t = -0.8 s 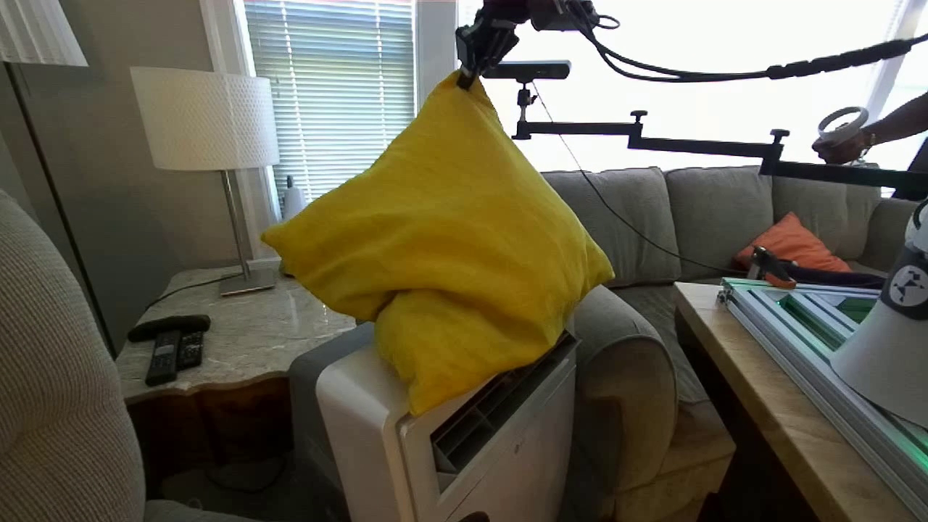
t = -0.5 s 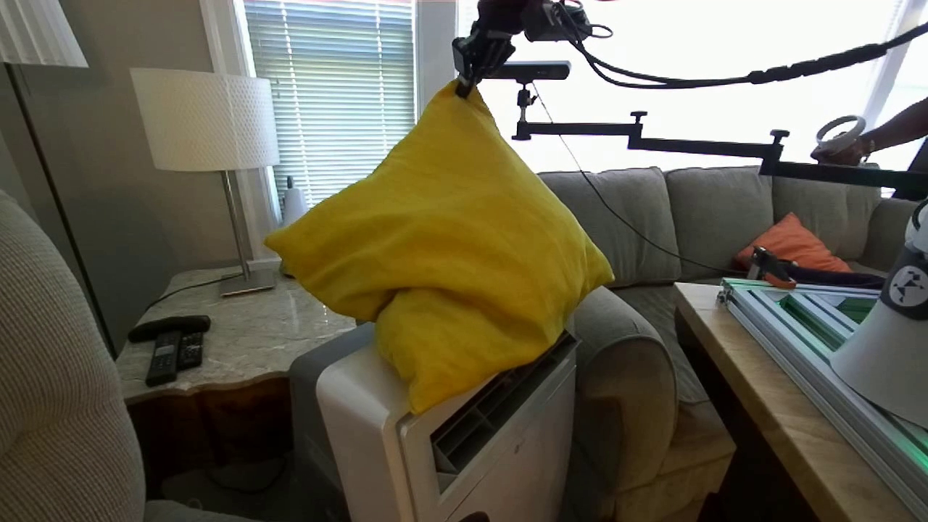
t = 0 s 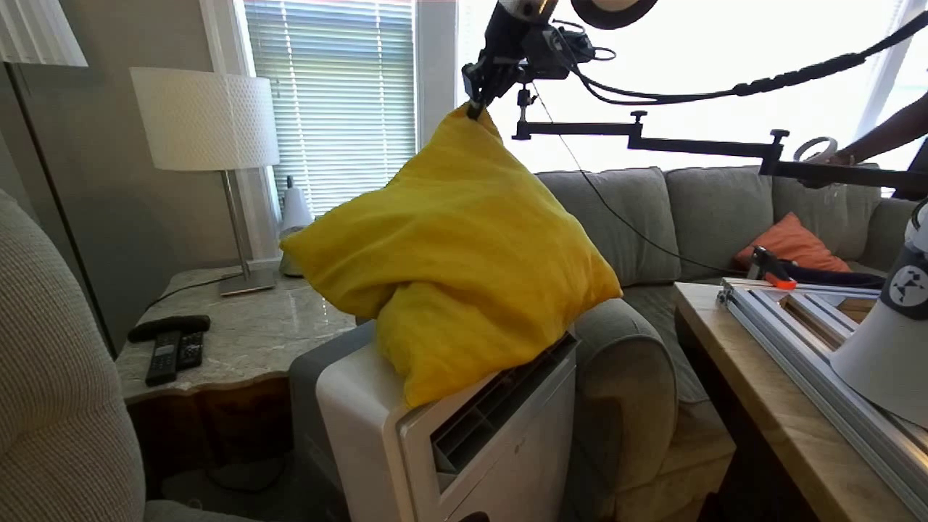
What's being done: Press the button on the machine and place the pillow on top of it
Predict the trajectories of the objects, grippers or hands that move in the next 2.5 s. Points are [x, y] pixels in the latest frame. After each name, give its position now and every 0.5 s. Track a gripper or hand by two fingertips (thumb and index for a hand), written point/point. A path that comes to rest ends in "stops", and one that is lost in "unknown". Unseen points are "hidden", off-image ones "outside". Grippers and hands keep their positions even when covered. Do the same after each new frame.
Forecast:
white VR controller: [815, 158] [815, 156] [818, 149] [839, 125] [902, 59] hidden
human hand: [808, 165]/[800, 178] [808, 163]/[801, 176] [811, 157]/[803, 169] [830, 135]/[820, 146] [896, 77]/[890, 91] [920, 53]/[915, 68]
gripper: [474, 117]/[471, 117] [476, 125]/[474, 126] [482, 121]/[464, 124] [486, 108]/[449, 113] [442, 91]/[399, 89] [345, 67]/[275, 41]

